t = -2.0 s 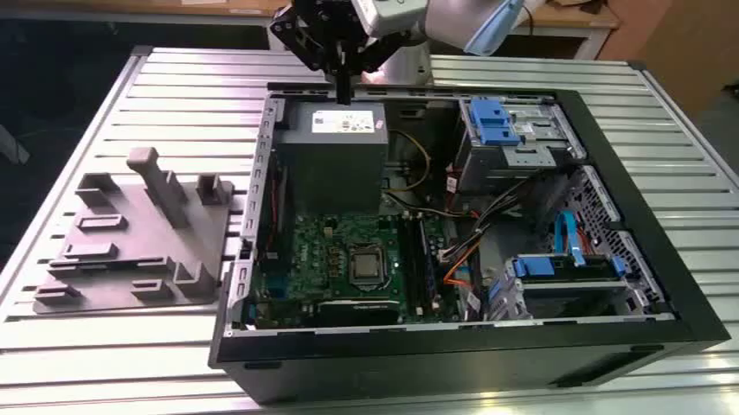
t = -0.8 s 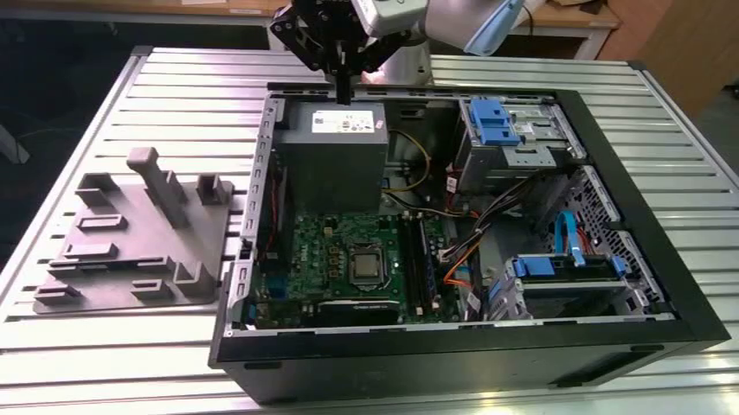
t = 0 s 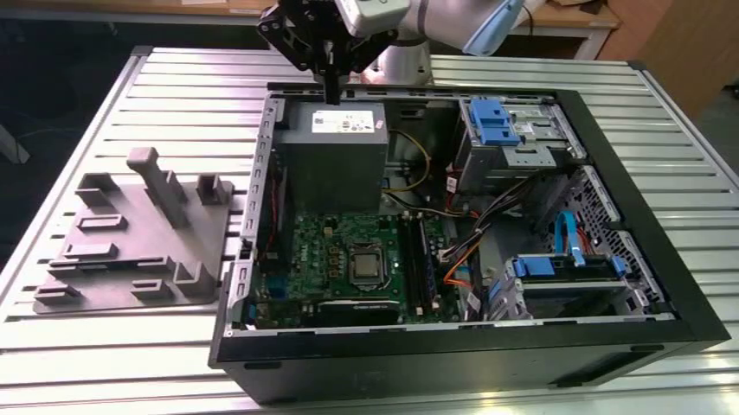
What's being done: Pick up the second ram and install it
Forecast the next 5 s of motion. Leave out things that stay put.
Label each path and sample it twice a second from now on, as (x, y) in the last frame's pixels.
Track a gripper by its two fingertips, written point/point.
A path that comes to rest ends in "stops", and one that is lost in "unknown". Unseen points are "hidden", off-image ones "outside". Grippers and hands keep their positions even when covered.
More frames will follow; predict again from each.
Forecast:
gripper: (337, 106)/(336, 106) (325, 106)/(325, 106) (312, 107)/(312, 107) (300, 107)/(300, 107) (288, 107)/(288, 107) (277, 108)/(277, 108) (265, 108)/(265, 108) (255, 109)/(255, 109) (242, 111)/(241, 111) (227, 112)/(227, 112) (214, 114)/(214, 114)

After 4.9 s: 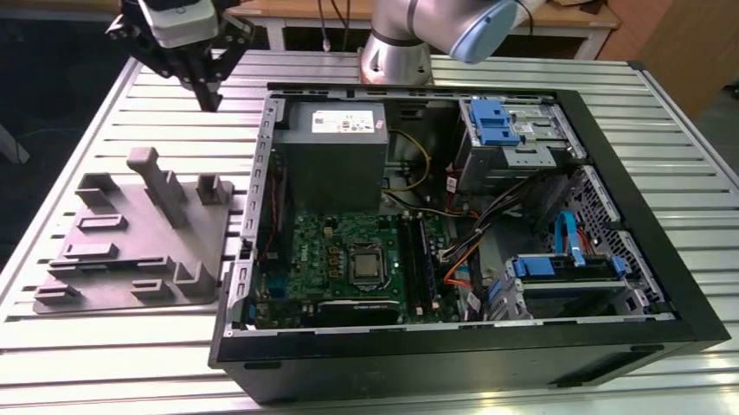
gripper: (217, 113)/(217, 113) (202, 115)/(202, 115) (188, 117)/(187, 117) (172, 119)/(172, 119) (161, 120)/(161, 120) (154, 124)/(154, 124) (149, 130)/(148, 130) (143, 136)/(143, 136) (138, 143)/(138, 143) (133, 151)/(133, 151) (126, 158)/(126, 158)

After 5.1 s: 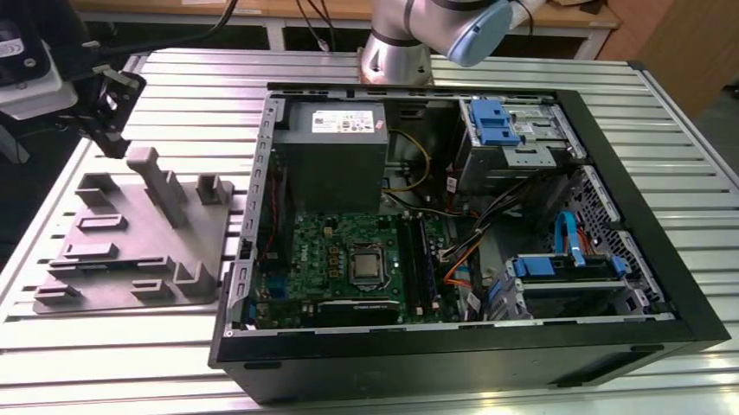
gripper: (125, 159)/(125, 159) (118, 166)/(117, 166) (111, 173)/(111, 173) (107, 179)/(106, 179) (102, 186)/(102, 186) (99, 193)/(99, 193) (96, 199)/(96, 199) (94, 206)/(94, 206) (93, 212)/(92, 212) (91, 217)/(91, 217) (88, 220)/(88, 220)

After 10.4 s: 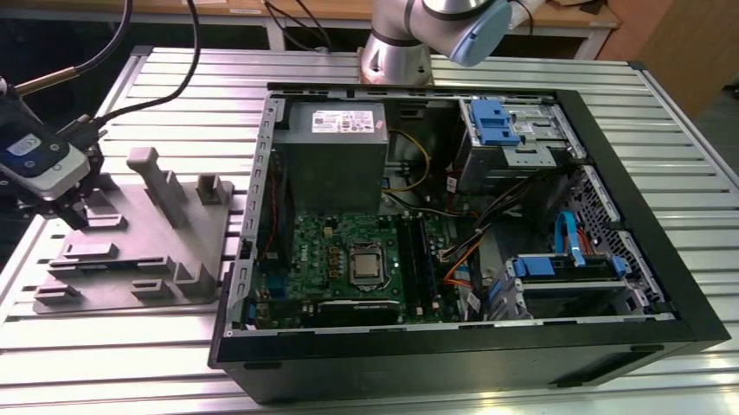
gripper: (87, 228)/(87, 228) (87, 229)/(87, 229) (87, 230)/(87, 230) (87, 231)/(87, 231) (87, 232)/(87, 232) (88, 233)/(88, 234) (88, 235)/(88, 235) (89, 237)/(89, 237) stops

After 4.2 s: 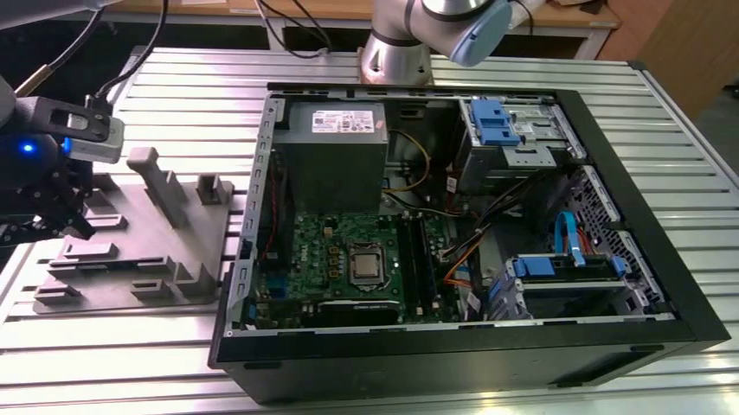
gripper: (90, 240)/(90, 240) (91, 241)/(91, 241) (91, 243)/(91, 243) (91, 244)/(91, 244) (92, 245)/(92, 245) (93, 247)/(93, 247) (94, 250)/(94, 250) (95, 253)/(95, 253) (96, 257)/(96, 257) (96, 261)/(96, 261) (98, 263)/(98, 263)

